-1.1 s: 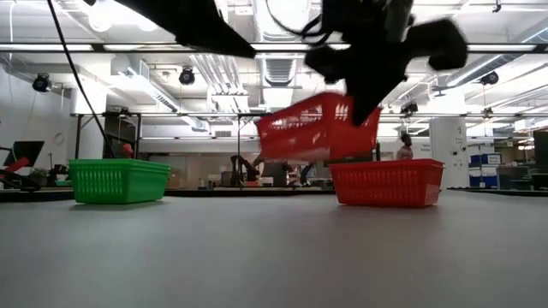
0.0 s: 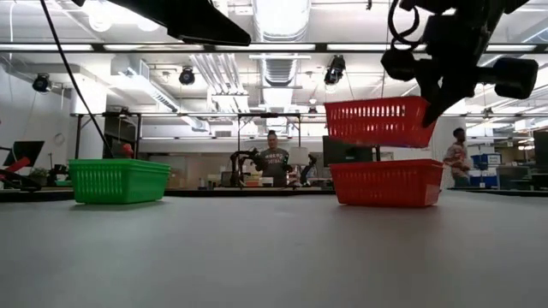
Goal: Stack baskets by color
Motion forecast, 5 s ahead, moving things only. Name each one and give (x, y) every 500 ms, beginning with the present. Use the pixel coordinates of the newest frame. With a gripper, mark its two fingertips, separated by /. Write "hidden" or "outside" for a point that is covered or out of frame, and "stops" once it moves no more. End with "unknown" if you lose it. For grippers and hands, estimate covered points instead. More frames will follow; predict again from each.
red plastic basket: (380, 122) (385, 138) (385, 159) (383, 164) (379, 165) (380, 170) (380, 174) stops
robot's left gripper: (249, 43)/(248, 40) (249, 43)/(248, 41) (249, 43)/(248, 41) (249, 44)/(248, 42) (249, 45)/(248, 42) (249, 45)/(248, 43) (245, 52)/(244, 50) (181, 40)/(180, 40) (150, 57)/(150, 57) (137, 60)/(137, 60) (138, 64)/(138, 64)
robot's right gripper: (420, 124)/(419, 124) (428, 144)/(428, 143) (424, 158)/(424, 158) (427, 161)/(411, 156) (418, 150)/(400, 145) (420, 136)/(403, 133) (421, 122)/(406, 121) (371, 107)/(371, 107) (387, 91)/(387, 91) (421, 82)/(421, 82) (436, 97)/(436, 97)

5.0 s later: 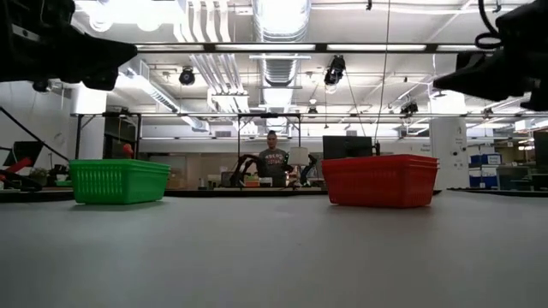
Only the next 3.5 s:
robot's left gripper: (138, 64)/(138, 64) (138, 70)/(138, 70) (139, 86)/(139, 86) (139, 117)/(139, 117) (133, 157)/(133, 157) (121, 194)/(121, 195) (111, 218)/(111, 218) (123, 204)/(123, 204)

